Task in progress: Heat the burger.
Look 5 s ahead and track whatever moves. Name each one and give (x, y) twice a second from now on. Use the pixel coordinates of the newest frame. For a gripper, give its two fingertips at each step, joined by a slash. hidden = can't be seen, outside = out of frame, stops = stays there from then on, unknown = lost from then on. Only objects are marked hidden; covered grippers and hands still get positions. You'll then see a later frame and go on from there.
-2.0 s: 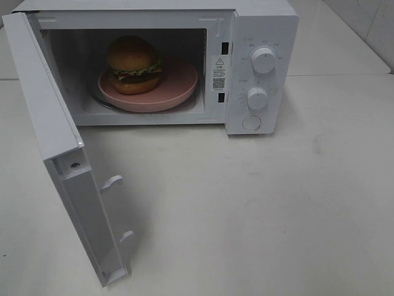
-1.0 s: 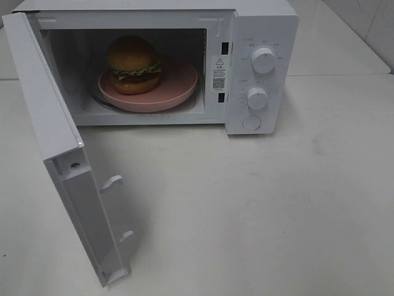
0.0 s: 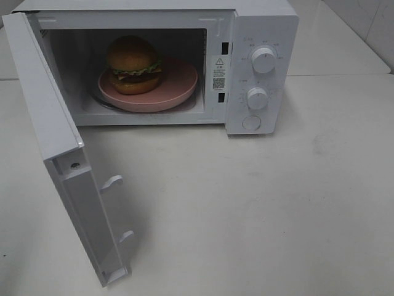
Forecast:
white microwave door: (63, 143) (63, 143) (63, 143) (63, 143) (64, 143) (77, 135) (115, 104) (126, 84) (127, 78) (126, 76) (126, 75)
left gripper: outside outside outside outside outside (39, 115)/(46, 115) (92, 102)/(99, 101) (131, 79)/(139, 79) (155, 70)/(162, 70) (172, 66)/(180, 66) (177, 72)/(185, 72)

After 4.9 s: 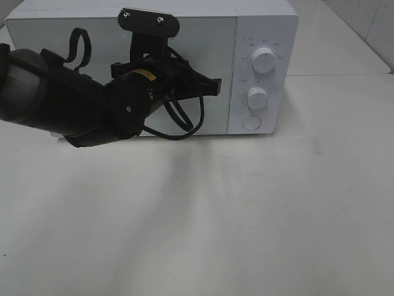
left gripper: (177, 66)/(185, 66) (178, 95)/(185, 94) (178, 123)/(186, 123) outside outside outside outside outside outside outside outside

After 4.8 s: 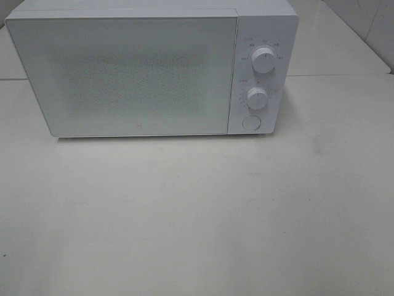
right gripper: outside outside outside outside outside outside (348, 37)/(386, 37) (305, 56)/(351, 54) (271, 76)/(319, 75) (248, 101)/(292, 100) (238, 99)/(280, 99)

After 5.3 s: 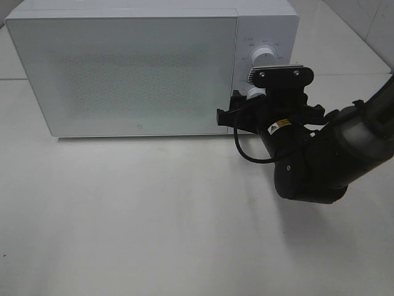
right gripper: (236, 95)/(278, 95) (236, 96)/(277, 96) (240, 96)/(273, 97) (245, 96)/(269, 97) (248, 95)/(267, 99) (249, 93)/(266, 103) (252, 91)/(263, 105) (253, 90)/(262, 106) (256, 89)/(259, 107) (258, 89)/(257, 107) (259, 89)/(255, 107)

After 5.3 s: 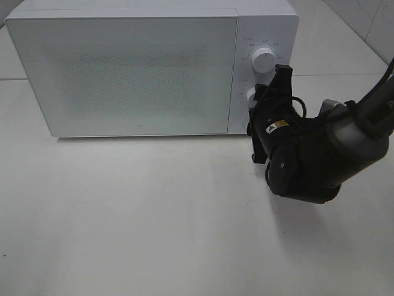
right gripper: (260, 89)/(254, 107) (258, 86)/(253, 112) (258, 87)/(255, 123) (252, 95)/(262, 131) (256, 115)/(279, 133) (297, 129)/(325, 125) (339, 125)/(372, 113) outside outside outside outside

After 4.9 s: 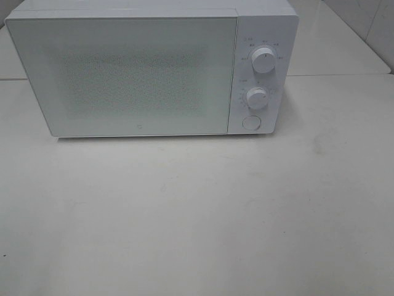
right gripper: outside outside outside outside outside outside outside (280, 121)/(331, 120) (276, 128)/(314, 132) (300, 121)/(309, 138) (292, 130)/(295, 142)

